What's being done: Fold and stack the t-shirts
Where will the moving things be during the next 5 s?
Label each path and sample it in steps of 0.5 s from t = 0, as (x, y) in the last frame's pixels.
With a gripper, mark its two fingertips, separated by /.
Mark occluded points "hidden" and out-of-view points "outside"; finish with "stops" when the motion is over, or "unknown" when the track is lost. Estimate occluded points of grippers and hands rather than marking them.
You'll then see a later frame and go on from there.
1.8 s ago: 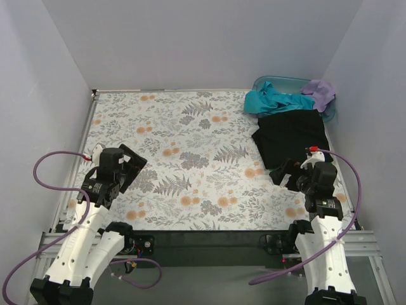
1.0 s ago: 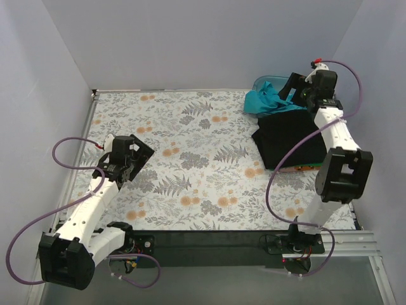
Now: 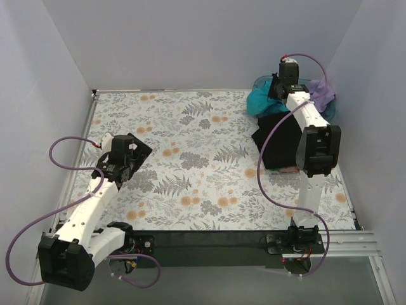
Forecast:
teal t-shirt: (275, 100) (197, 97) (193, 148) (193, 172) (193, 172) (194, 172) (195, 171) (201, 170) (206, 159) (204, 168) (192, 159)
robot's left gripper: (134, 167)/(149, 149) (131, 171)/(144, 151) (119, 182)/(129, 160) (147, 198)/(160, 181) (173, 213)/(191, 200) (178, 211)/(194, 202) (180, 198)/(181, 198) (157, 152)/(158, 152) (96, 121)/(96, 120) (126, 111)/(127, 110) (121, 112)/(134, 97)
robot's right gripper: (271, 94)/(271, 94) (198, 79)/(198, 79) (228, 143)/(247, 139) (229, 167)/(248, 162) (223, 178)/(242, 174) (224, 171)/(232, 170) (233, 165)/(233, 165) (253, 134)/(253, 134) (305, 106)/(305, 106) (259, 96)/(259, 96) (224, 98)/(242, 95)

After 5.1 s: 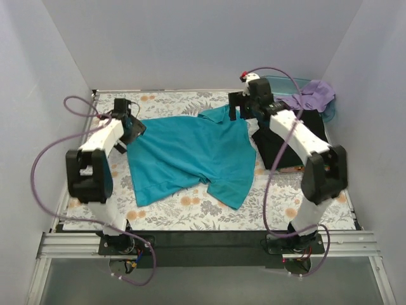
robot's left gripper: (126, 150)/(140, 134) (131, 191)/(142, 174) (135, 194)/(142, 181) (136, 195)/(140, 187) (136, 196)/(140, 189) (138, 192)/(139, 191) (137, 174)/(138, 174) (135, 193)/(141, 184) (132, 198)/(137, 191) (134, 193)/(137, 187) (136, 189)/(136, 188)
robot's right gripper: (229, 115)/(249, 111) (241, 176)/(260, 175) (241, 176)/(260, 175) (242, 178)/(261, 178) (242, 178)/(261, 178) (242, 180)/(261, 179) (229, 198)/(247, 192) (229, 202)/(243, 197) (238, 199)/(238, 199) stops

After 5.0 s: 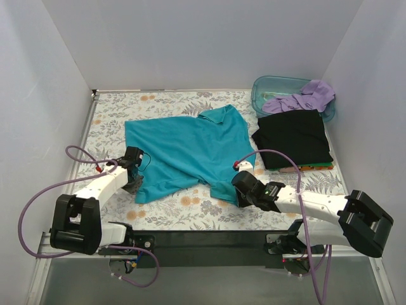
teal t-shirt: (189, 155) (192, 153) (193, 155) (191, 164) (175, 152) (173, 145) (182, 141) (188, 139) (188, 139) (188, 139) (184, 141)
robot's left gripper: (135, 190)/(136, 189) (128, 159)/(129, 158) (76, 123)/(77, 122) (88, 106)/(88, 105) (118, 151)/(130, 134) (117, 171)/(129, 152) (122, 184)/(134, 166) (126, 172)/(138, 154) (121, 177)/(129, 161) (123, 165)/(124, 164) (119, 166)/(119, 165)
robot's right gripper: (239, 199)/(239, 199) (249, 174)/(249, 174) (309, 119)/(309, 119) (299, 90)/(299, 90) (235, 124)/(254, 120) (212, 150)/(230, 144) (211, 158)/(228, 156) (233, 147)/(251, 148) (233, 147)/(252, 145) (235, 157)/(253, 154) (223, 177)/(241, 169)

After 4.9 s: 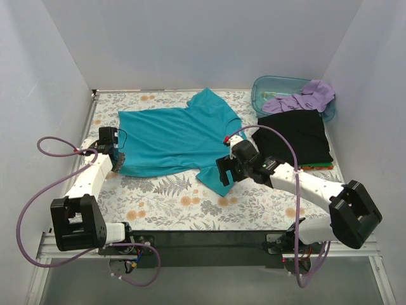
teal t-shirt: (184, 140) (185, 141) (185, 138) (177, 121) (184, 144) (202, 183) (213, 204) (213, 204) (213, 204) (213, 204) (212, 200)
robot's left gripper: (119, 166)/(119, 165) (121, 173)/(121, 172) (119, 166)/(119, 165) (73, 99)/(73, 97) (46, 107)/(47, 106) (129, 169)/(141, 150) (141, 170)/(153, 152) (150, 159)/(159, 150) (159, 150)/(164, 144) (156, 152)/(160, 148) (158, 151)/(159, 150)
robot's right gripper: (221, 179)/(239, 170) (220, 195)/(232, 188) (235, 182)/(235, 182) (278, 90)/(278, 90) (322, 73)/(322, 73) (267, 132)/(267, 132) (264, 141)/(264, 141) (267, 149)/(267, 149) (268, 148)/(268, 148) (269, 149)/(269, 149) (272, 148)/(272, 148)

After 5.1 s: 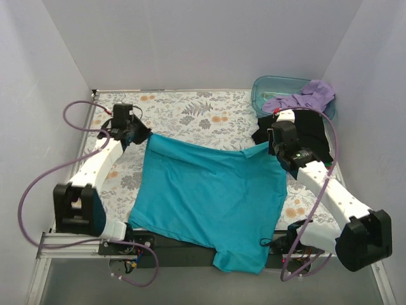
teal t-shirt: (211, 198) (198, 154) (176, 152) (189, 171) (192, 158) (194, 154) (194, 159) (194, 161) (194, 161) (194, 162) (191, 168)
robot's left gripper: (150, 134)/(151, 133) (100, 95)/(101, 94) (22, 111)/(23, 110) (115, 96)/(116, 96) (127, 121)/(127, 120) (129, 121)/(130, 121) (128, 123)/(129, 122) (128, 136)/(130, 135) (118, 134)/(131, 119) (142, 131)/(155, 117) (134, 146)/(148, 132)
robot's right gripper: (275, 143)/(275, 143) (312, 101)/(312, 101) (357, 101)/(357, 101) (266, 94)/(266, 94) (238, 110)/(238, 110) (239, 102)/(239, 102) (245, 126)/(245, 126) (245, 150)/(246, 150) (234, 146)/(251, 143) (204, 149)/(218, 142) (203, 165)/(217, 156)

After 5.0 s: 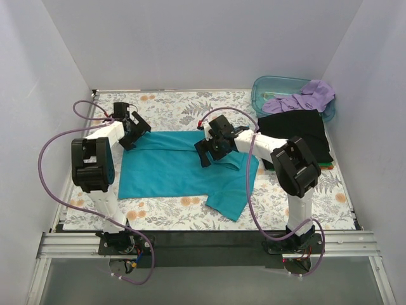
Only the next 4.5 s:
teal t-shirt: (191, 168) (190, 168) (190, 168) (187, 158) (188, 155) (188, 155) (188, 155) (188, 155) (188, 155) (188, 149)
robot's left gripper: (135, 146)/(149, 132) (125, 142)/(140, 126) (128, 147)/(141, 132) (128, 136)/(140, 120) (116, 153)/(128, 133) (122, 197)/(129, 177) (124, 184)/(125, 179) (124, 181)/(124, 180) (125, 181)/(125, 180) (127, 171)/(127, 170)
robot's right gripper: (203, 165)/(217, 156) (212, 147)/(229, 140) (225, 138)/(242, 137) (226, 126)/(243, 126) (221, 137)/(240, 131) (237, 183)/(255, 180) (228, 198)/(246, 190) (223, 204)/(234, 195) (228, 197)/(229, 196) (230, 171)/(230, 171)

